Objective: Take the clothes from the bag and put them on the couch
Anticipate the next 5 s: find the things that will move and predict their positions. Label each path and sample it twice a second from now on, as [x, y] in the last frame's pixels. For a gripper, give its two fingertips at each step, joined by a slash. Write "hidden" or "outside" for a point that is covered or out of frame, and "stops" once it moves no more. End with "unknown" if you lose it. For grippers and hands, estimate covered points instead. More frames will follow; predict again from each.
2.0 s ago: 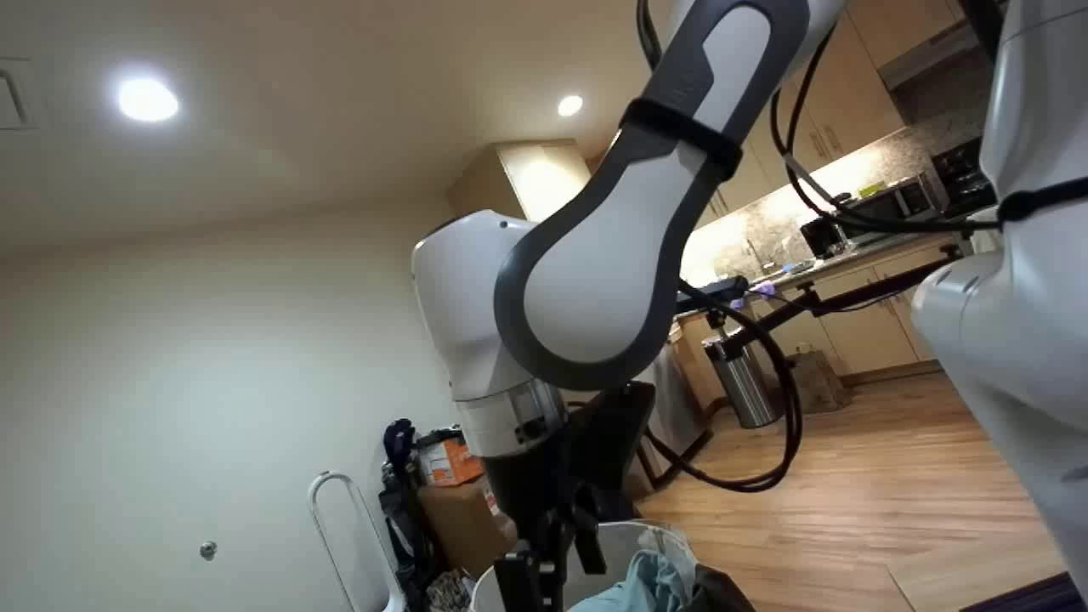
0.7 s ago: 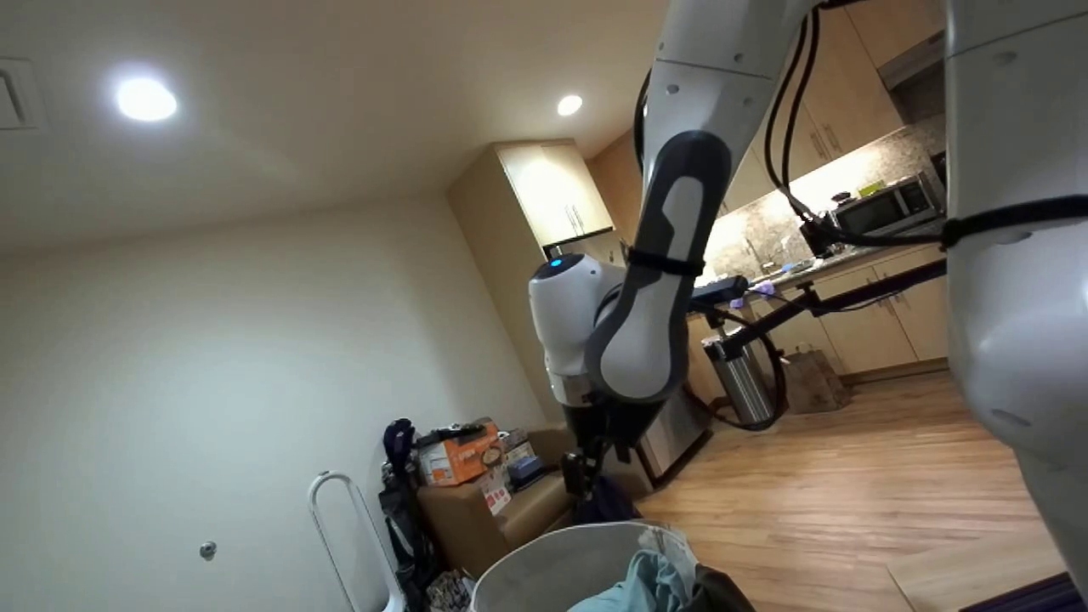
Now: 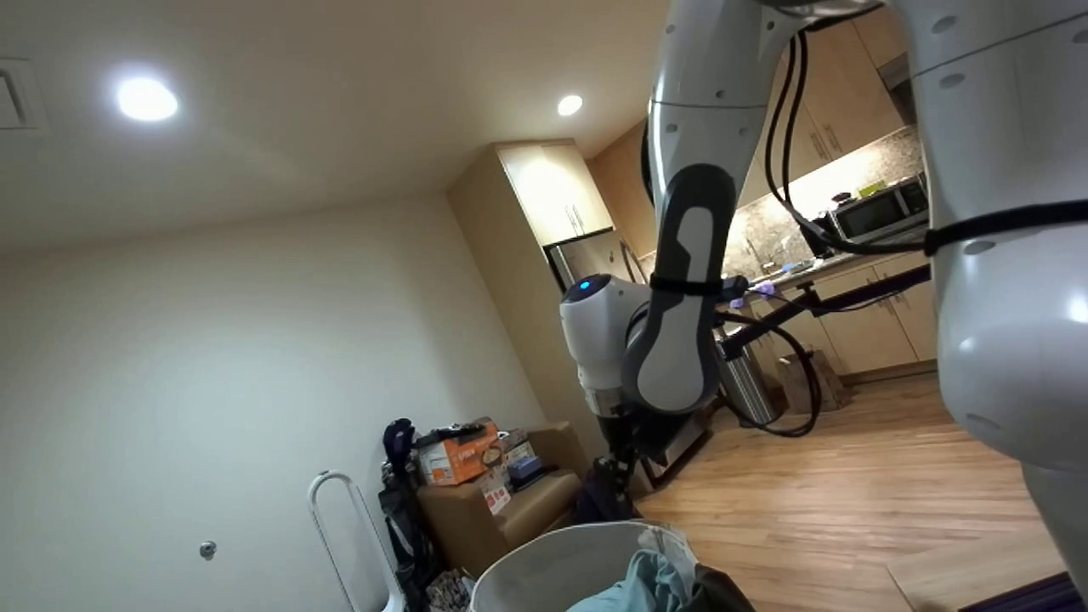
gripper: [661, 466]/[628, 504] [665, 532]/[637, 573] [674, 533]/[653, 575] [656, 538]/[639, 580] [661, 580]/outside [674, 583]/outside [657, 602]/outside [600, 575]/[599, 578] [566, 546]/[560, 558] [572, 556]/[559, 581] [601, 591]/outside

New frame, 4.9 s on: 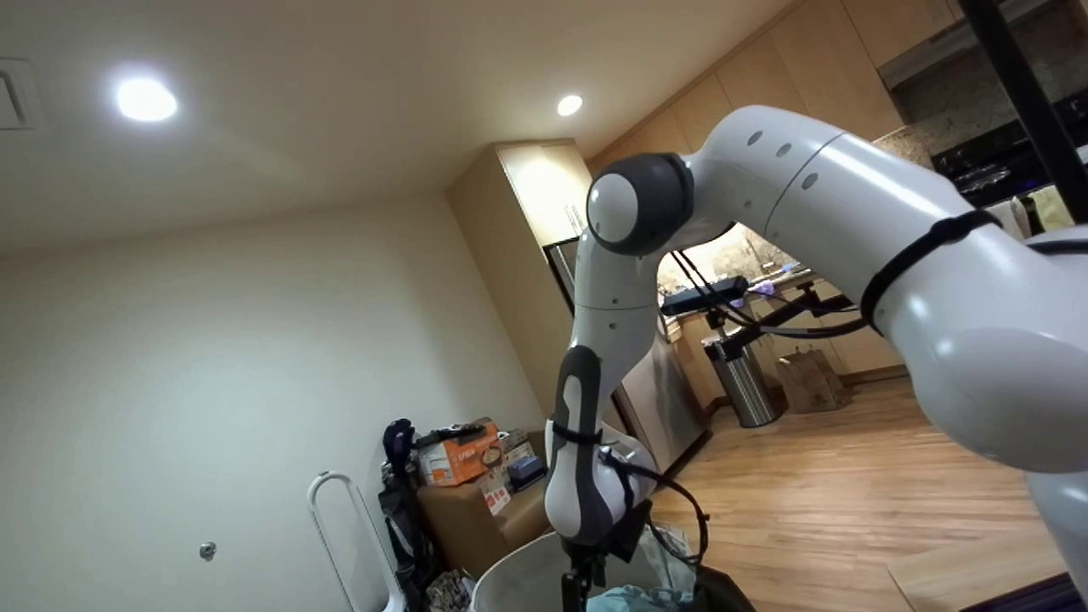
light blue garment: [632, 600] [627, 603] [622, 605] [580, 595] [519, 585] [442, 578] hidden hidden hidden hidden hidden
gripper: [599, 586]/outside outside outside outside [459, 566]/[457, 570] [411, 554]/[409, 558] outside outside outside outside outside

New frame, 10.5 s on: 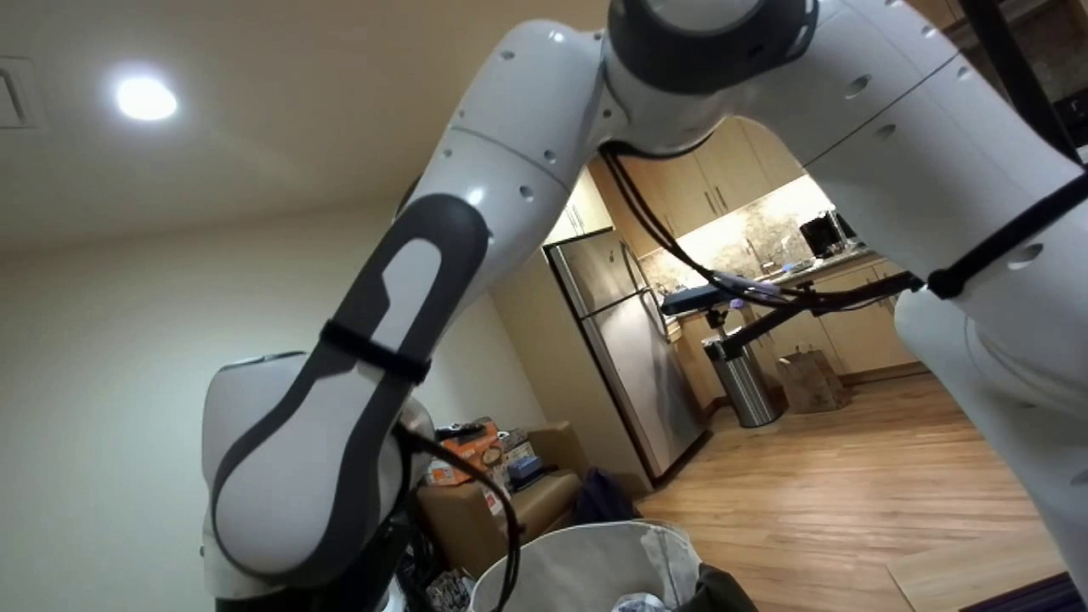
gripper: outside outside [417, 589]/outside [534, 517]/[504, 573] [596, 525]/[560, 575] [605, 493]/[567, 533] [638, 471]/[604, 504] [641, 484]/[609, 518] [662, 517]/[634, 554] [645, 534]/[616, 571] [636, 581]/outside

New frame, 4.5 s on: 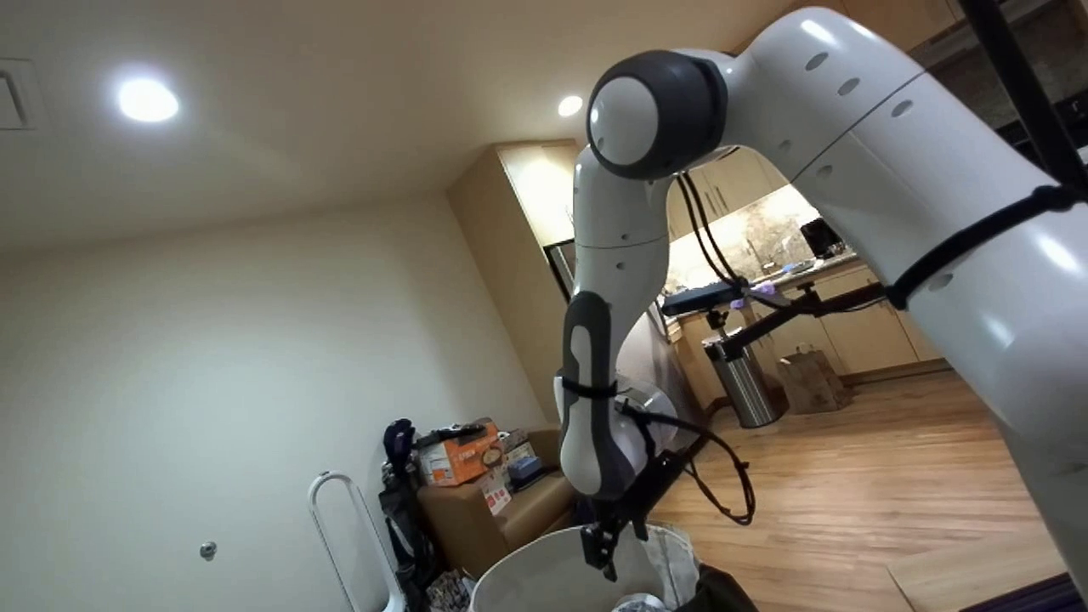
grey plaid shirt: [637, 603] [637, 603] [637, 603] [637, 603] [637, 603] [627, 603] [606, 601] [560, 592] [525, 583] [489, 570] [436, 560]
gripper: [642, 539]/[613, 576] [638, 582]/outside [641, 599]/outside outside outside outside outside [502, 575]/[498, 583] [479, 581]/[474, 590] [415, 540]/[410, 549] [331, 491]/[327, 500]

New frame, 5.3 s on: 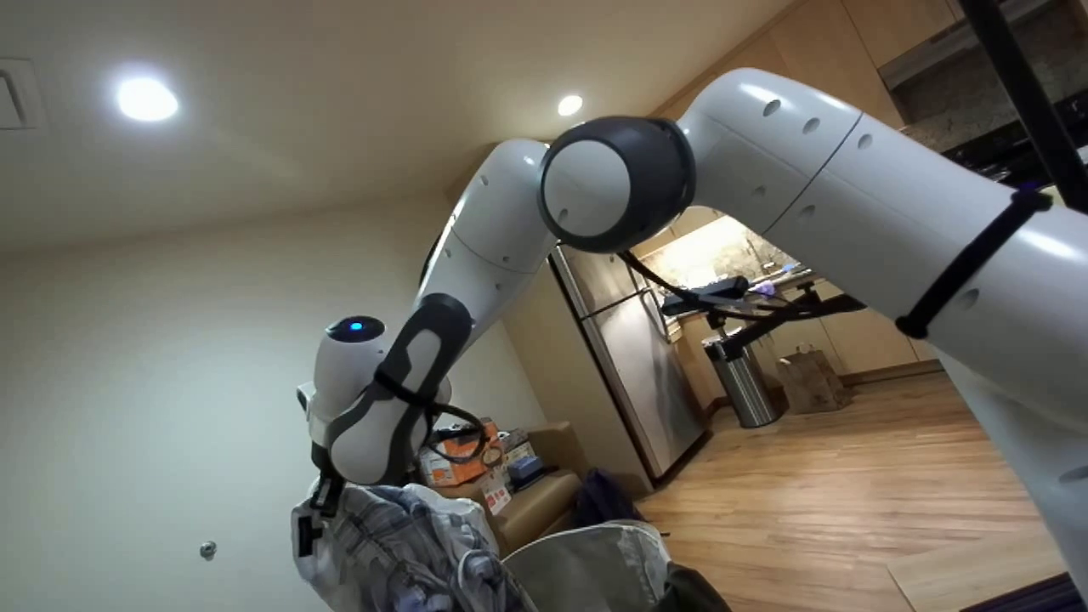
grey plaid shirt: [408, 554] [258, 568] [126, 587] [76, 597] hidden hidden hidden hidden hidden hidden hidden
gripper: [333, 504]/[328, 513] [194, 512]/[189, 523] outside outside outside outside outside stops

